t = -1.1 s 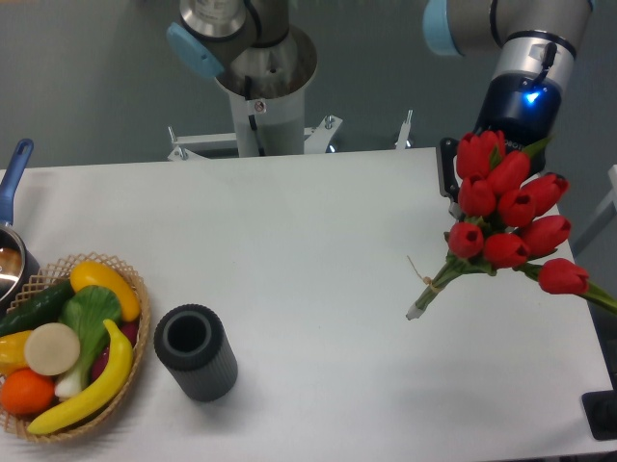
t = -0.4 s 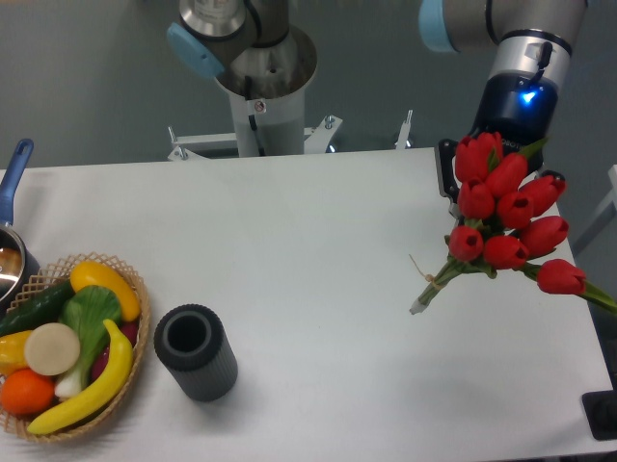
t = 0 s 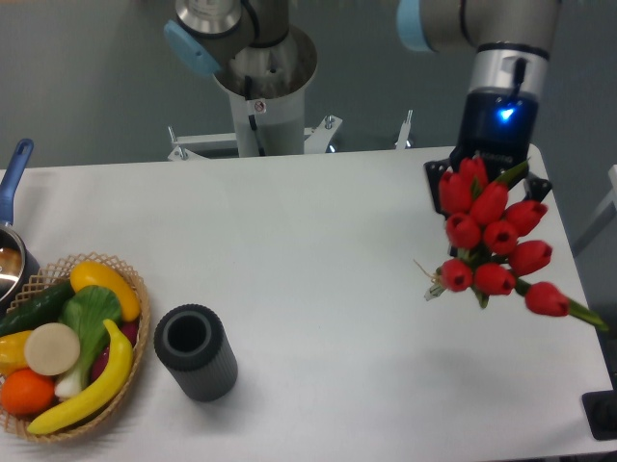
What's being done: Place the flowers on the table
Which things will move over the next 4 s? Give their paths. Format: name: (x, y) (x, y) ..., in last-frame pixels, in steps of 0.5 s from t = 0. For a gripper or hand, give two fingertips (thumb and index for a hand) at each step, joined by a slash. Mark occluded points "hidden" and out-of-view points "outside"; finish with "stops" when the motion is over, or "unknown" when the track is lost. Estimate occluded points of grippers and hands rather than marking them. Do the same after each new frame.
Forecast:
red tulip bouquet: (496, 241) (447, 276) (393, 302) (377, 317) (367, 338) (358, 340) stops
human hand: outside outside outside outside outside outside (172, 410)/(231, 379) (176, 406)/(235, 373) (178, 439)/(231, 398)
gripper: (487, 258)/(454, 252) (453, 279)/(421, 276) (413, 286)/(386, 282) (403, 291)/(379, 287) (389, 320)/(367, 314) (387, 329)/(350, 316) (411, 323)/(357, 309) (455, 284)/(396, 263) (464, 220)/(414, 186)

